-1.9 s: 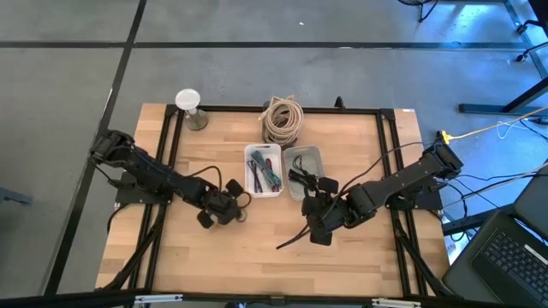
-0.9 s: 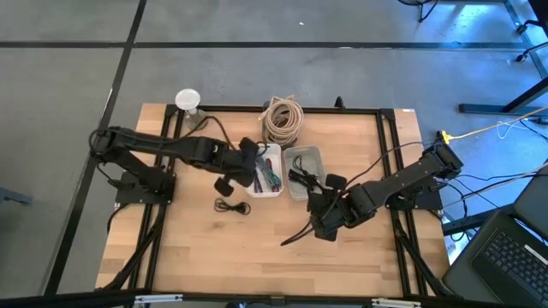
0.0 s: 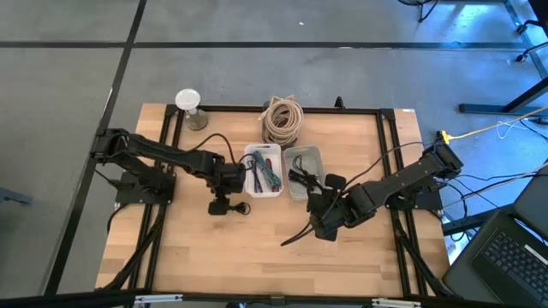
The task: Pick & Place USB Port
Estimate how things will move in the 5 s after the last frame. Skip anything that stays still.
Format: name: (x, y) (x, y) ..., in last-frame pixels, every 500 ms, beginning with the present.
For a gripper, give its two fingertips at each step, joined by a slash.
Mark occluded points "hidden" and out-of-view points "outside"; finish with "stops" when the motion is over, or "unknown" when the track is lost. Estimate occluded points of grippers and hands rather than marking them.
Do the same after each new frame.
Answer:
black coiled USB cable: (232, 206) (232, 206) (232, 206) (231, 206) (233, 199) (234, 197) (235, 199) (235, 200) (235, 200) (247, 193) (275, 176)
robot's left gripper: (230, 195)/(228, 206) (232, 201)/(230, 212) (232, 203)/(231, 209) (227, 210)/(227, 210) (246, 199)/(246, 200) (242, 202)/(242, 203) (242, 201)/(242, 202) (242, 202)/(241, 203) (241, 203)/(241, 204) (242, 203)/(241, 205) (247, 192)/(245, 208)
robot's right gripper: (318, 210)/(320, 201) (317, 210)/(319, 201) (317, 210)/(319, 201) (318, 210)/(319, 201) (300, 208)/(302, 199) (263, 202)/(264, 191) (247, 207)/(247, 196) (240, 205)/(240, 194) (234, 204)/(234, 193) (236, 196)/(236, 193) (286, 157)/(287, 156)

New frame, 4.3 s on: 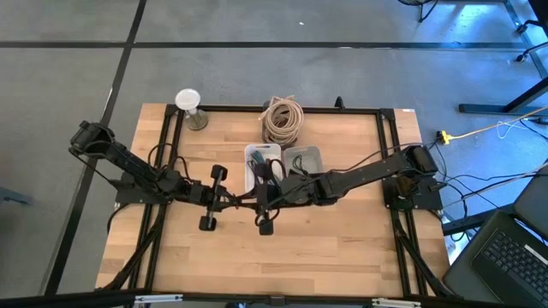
black coiled USB cable: (235, 200) (264, 183) (293, 165) (302, 162) hidden hidden (302, 165) stops
robot's left gripper: (241, 203)/(241, 204) (246, 197)/(244, 209) (247, 189)/(245, 205) stops
robot's right gripper: (234, 199)/(234, 196) (256, 173)/(256, 171) (301, 151)/(302, 150) (298, 162)/(298, 161) (303, 177)/(304, 176) (300, 173)/(304, 170) (298, 164)/(306, 156) (308, 187)/(312, 176) (319, 172)/(319, 172) (338, 164)/(338, 164) (345, 171)/(345, 171)

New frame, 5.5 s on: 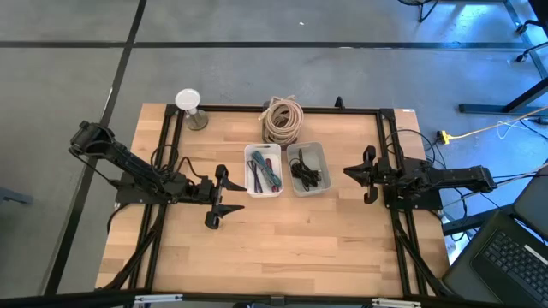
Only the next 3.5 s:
robot's left gripper: (247, 191)/(245, 206) (246, 190)/(243, 206) (234, 176)/(231, 191) (221, 167)/(219, 181) (217, 167)/(214, 182) stops

